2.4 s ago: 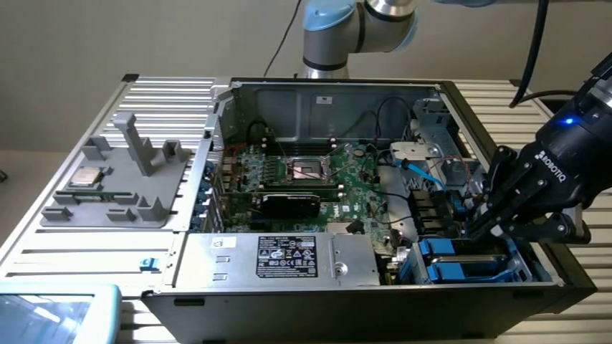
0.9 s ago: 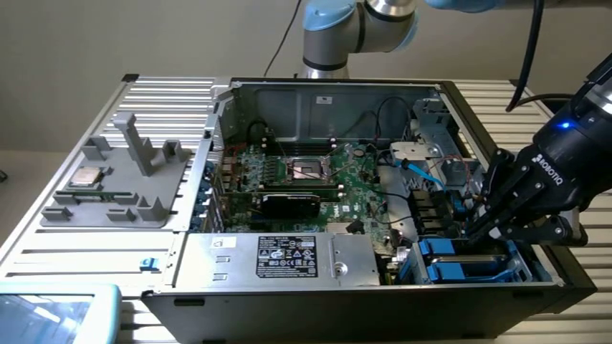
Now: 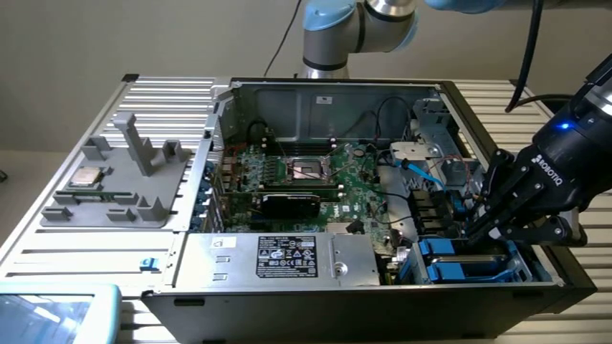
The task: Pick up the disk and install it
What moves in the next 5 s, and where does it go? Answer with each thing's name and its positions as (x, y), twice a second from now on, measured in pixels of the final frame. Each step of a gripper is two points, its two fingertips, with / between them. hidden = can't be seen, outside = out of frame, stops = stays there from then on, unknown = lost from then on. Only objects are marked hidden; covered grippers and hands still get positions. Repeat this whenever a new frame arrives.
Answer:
gripper: (476, 243)/(474, 238) (477, 243)/(474, 239) (477, 243)/(474, 239) (477, 243)/(474, 239) (479, 249)/(470, 231) (488, 249)/(471, 217) (502, 248)/(475, 200) (518, 243)/(481, 184) (524, 239)/(484, 178) (526, 240)/(486, 179) (530, 241)/(489, 181)

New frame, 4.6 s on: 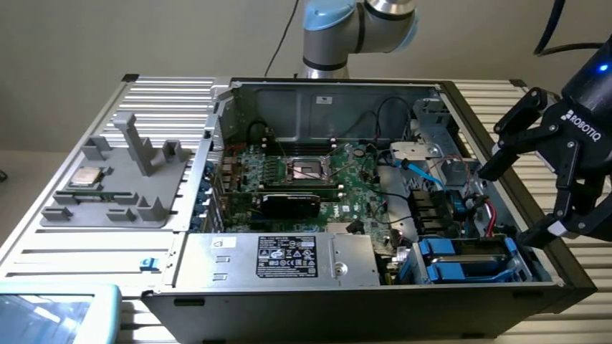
gripper: (527, 240)/(487, 180) (529, 241)/(489, 181) (529, 241)/(489, 181) (529, 241)/(489, 181) (522, 242)/(483, 182) (519, 246)/(480, 186) (517, 253)/(477, 193) (518, 259)/(476, 199) (514, 260)/(473, 200) (512, 258)/(473, 199) (504, 256)/(468, 198)

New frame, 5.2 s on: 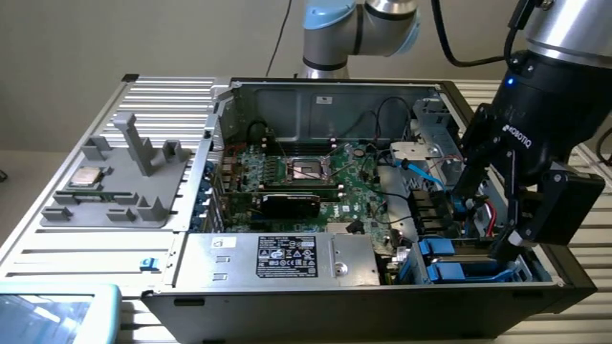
gripper: (498, 254)/(463, 197) (482, 247)/(451, 194) (473, 242)/(449, 197) (477, 242)/(454, 198) (476, 241)/(455, 203) (475, 240)/(458, 207) (477, 240)/(460, 206) (472, 238)/(458, 210) (469, 236)/(457, 208) (467, 232)/(457, 210) (464, 227)/(457, 209)

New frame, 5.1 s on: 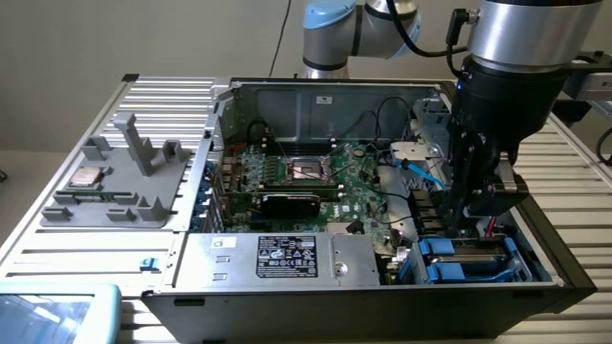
gripper: (464, 226)/(457, 208) (460, 220)/(456, 207) (459, 216)/(456, 208) (458, 214)/(456, 208) (458, 214)/(457, 210) (460, 215)/(458, 211) (466, 219)/(464, 215) stops

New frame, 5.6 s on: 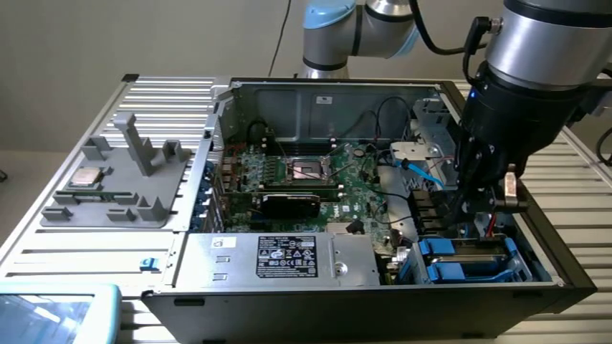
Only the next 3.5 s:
gripper: (461, 217)/(460, 213) (458, 219)/(457, 215) (461, 221)/(460, 216) (467, 224)/(466, 219) (473, 227)/(471, 223) (477, 229)/(476, 224) (475, 230)/(473, 226) (475, 233)/(473, 229)

